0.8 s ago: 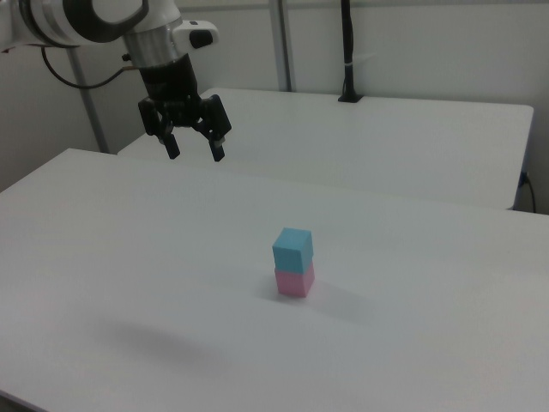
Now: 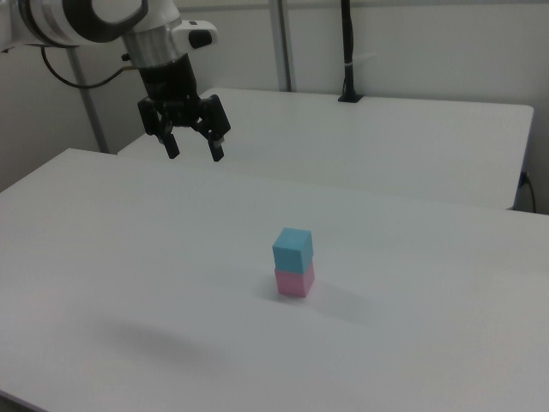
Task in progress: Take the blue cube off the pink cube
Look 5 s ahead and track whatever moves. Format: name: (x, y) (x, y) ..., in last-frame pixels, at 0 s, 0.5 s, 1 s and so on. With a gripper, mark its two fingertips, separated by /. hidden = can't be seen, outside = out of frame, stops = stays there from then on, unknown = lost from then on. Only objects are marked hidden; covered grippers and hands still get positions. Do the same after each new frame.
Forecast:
blue cube: (293, 251) (293, 251) (293, 251) (293, 251) (293, 251) (293, 251) (293, 251) (293, 251) (293, 251) (258, 236) (231, 232)
gripper: (217, 159)/(177, 157) (217, 159)/(176, 157) (230, 164)/(187, 162) (267, 179)/(216, 182) (294, 218)/(249, 212) (298, 237)/(259, 227) (295, 241)/(258, 232) (306, 241)/(267, 234) (306, 253)/(278, 248) (286, 246)/(263, 242) (225, 231)/(207, 225)

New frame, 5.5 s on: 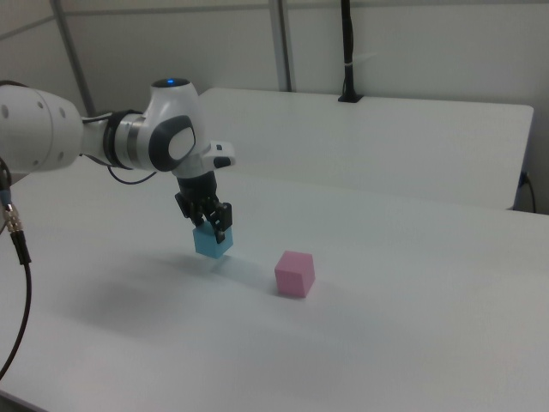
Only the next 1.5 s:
blue cube: (213, 238) (213, 247) stops
gripper: (220, 241)/(203, 235) (224, 248)/(201, 241) (219, 227)/(190, 220) (171, 172)/(142, 166)

